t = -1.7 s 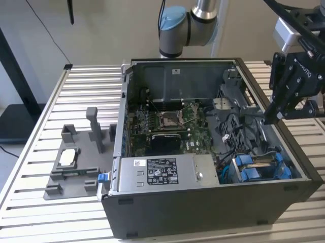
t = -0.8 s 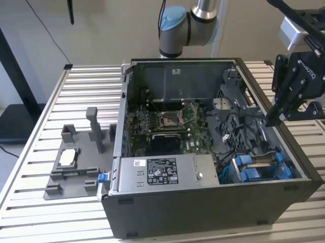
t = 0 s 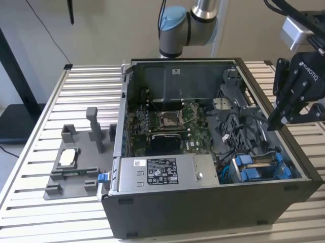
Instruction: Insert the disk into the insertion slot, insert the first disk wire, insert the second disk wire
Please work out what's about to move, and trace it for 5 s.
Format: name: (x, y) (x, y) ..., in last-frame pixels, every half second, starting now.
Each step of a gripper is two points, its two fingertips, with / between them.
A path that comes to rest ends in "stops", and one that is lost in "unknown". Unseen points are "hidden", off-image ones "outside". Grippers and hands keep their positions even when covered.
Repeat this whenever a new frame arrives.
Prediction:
black disk power cable: (248, 117) (249, 118) (250, 118) (251, 119) (252, 120) (252, 121) (252, 123) (253, 123) stops
black Robotiq gripper: (271, 130)/(268, 126) (272, 134)/(269, 129) (273, 137)/(269, 132) (274, 140)/(270, 135) (272, 143)/(268, 138) (270, 146)/(266, 141) (268, 150)/(265, 145) (267, 152)/(264, 147) (267, 153)/(263, 148) stops

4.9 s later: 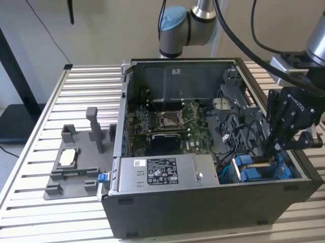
black Robotiq gripper: (266, 155)/(263, 150) (265, 156)/(262, 151) (265, 157)/(262, 152) (265, 157)/(262, 152) (267, 156)/(263, 150) (270, 154)/(263, 146) (272, 152)/(264, 142) (271, 148)/(263, 138) (269, 143)/(261, 133) (266, 138)/(260, 128) (264, 133)/(258, 124)

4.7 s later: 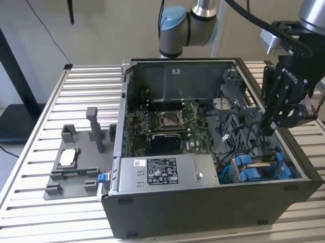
black Robotiq gripper: (266, 136)/(259, 126) (263, 131)/(257, 122) (260, 126)/(254, 118) (257, 121)/(251, 113) (254, 120)/(249, 112) (252, 119)/(247, 111) (251, 119)/(245, 111) (250, 119)/(244, 111) (249, 119)/(243, 111) (247, 120)/(241, 112) (244, 122)/(239, 113)

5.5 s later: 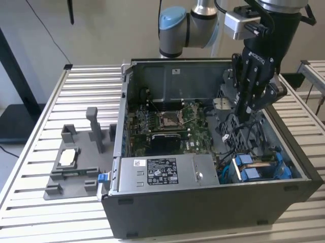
black Robotiq gripper: (242, 123)/(238, 114) (242, 124)/(238, 116) (242, 129)/(239, 121) (244, 135)/(240, 127) (248, 141)/(244, 132) (251, 146)/(247, 138) (252, 149)/(248, 140) (253, 151)/(249, 142) stops

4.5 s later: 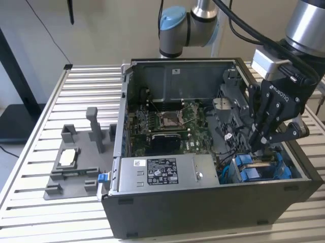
black Robotiq gripper: (254, 152)/(250, 143) (253, 152)/(249, 144) (252, 152)/(248, 145) (251, 152)/(248, 145) (251, 153)/(248, 146) (253, 153)/(250, 147) (257, 154)/(253, 147) (258, 154)/(254, 148) (259, 155)/(255, 149) stops

